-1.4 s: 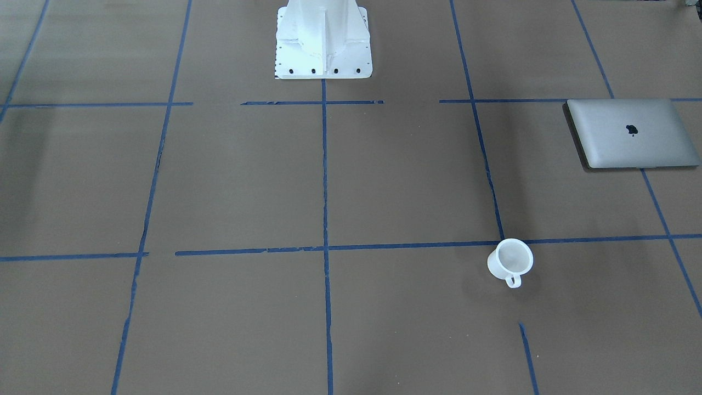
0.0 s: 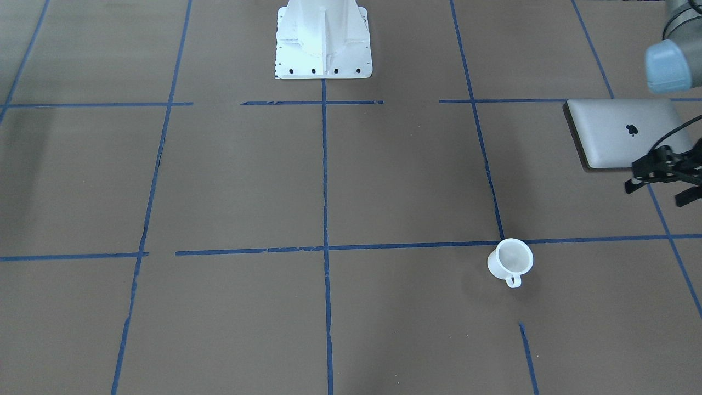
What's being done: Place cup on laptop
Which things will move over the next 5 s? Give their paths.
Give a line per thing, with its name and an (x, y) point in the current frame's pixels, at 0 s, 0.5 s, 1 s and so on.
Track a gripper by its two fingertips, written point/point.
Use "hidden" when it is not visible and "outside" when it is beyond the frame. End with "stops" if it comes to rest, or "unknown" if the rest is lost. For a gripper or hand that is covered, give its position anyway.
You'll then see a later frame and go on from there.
white cup with handle: (510, 261) (510, 261) (510, 261) (510, 261) (510, 261) (510, 260) (511, 259) (513, 258) (533, 263) (572, 228) (606, 171)
robot's left gripper: (680, 202)/(633, 189) (584, 216)/(539, 206) (566, 263)/(521, 257) (545, 283)/(503, 279) (527, 284)/(489, 281) (524, 282)/(490, 280) (519, 281)/(499, 280) (515, 282)/(505, 281) (538, 290)/(531, 289) (578, 258)/(571, 258) (615, 193)/(608, 193)

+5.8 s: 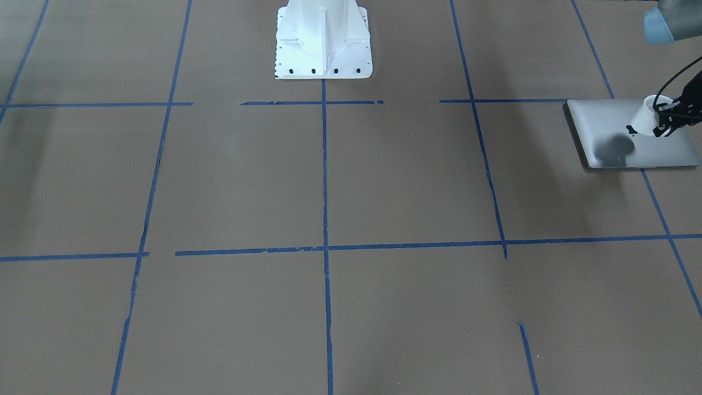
robot's left gripper: (661, 135)/(655, 135) (665, 135)/(659, 135) (665, 136)/(659, 136) (661, 137)/(655, 137) (657, 139)/(652, 139) (663, 143)/(646, 143) (668, 140)/(635, 137) outside/(677, 151) outside outside outside

